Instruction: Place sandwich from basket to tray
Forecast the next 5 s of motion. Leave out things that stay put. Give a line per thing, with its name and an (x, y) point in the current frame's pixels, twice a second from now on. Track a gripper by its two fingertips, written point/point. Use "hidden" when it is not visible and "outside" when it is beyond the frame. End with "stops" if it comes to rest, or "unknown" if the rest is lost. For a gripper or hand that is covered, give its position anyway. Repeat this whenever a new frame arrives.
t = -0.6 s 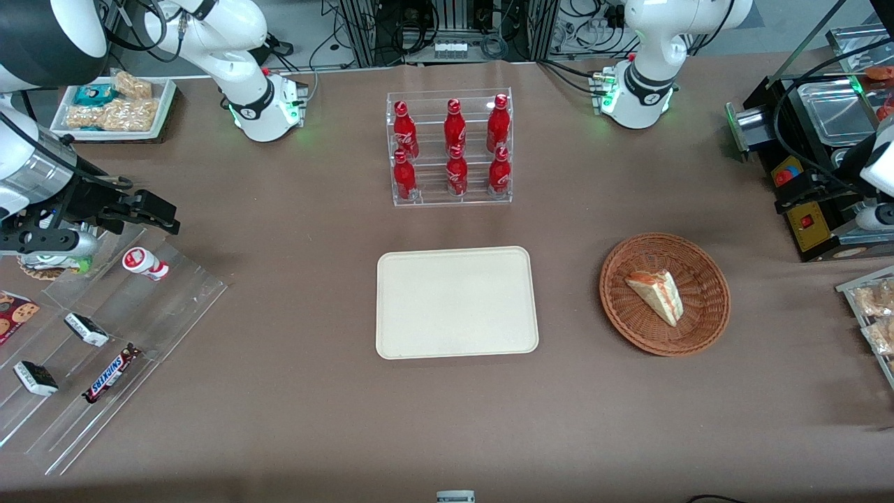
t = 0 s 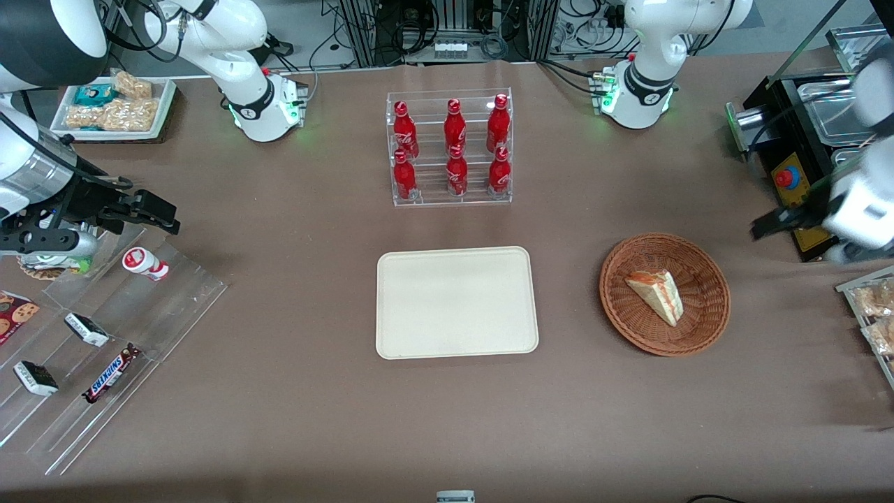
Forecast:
triangular sandwich: (658, 295) (658, 295) (658, 295) (659, 294) (654, 291) (559, 291) (464, 291) stops
gripper: (756, 233)/(804, 222) (661, 287)/(691, 262) (654, 296)/(682, 271) (656, 298)/(673, 282) (668, 282)/(675, 277) (523, 250)/(529, 249) (462, 270)/(468, 270) (457, 281)/(467, 281) (457, 306)/(496, 304) (641, 334)/(686, 311) (722, 239)/(774, 224)

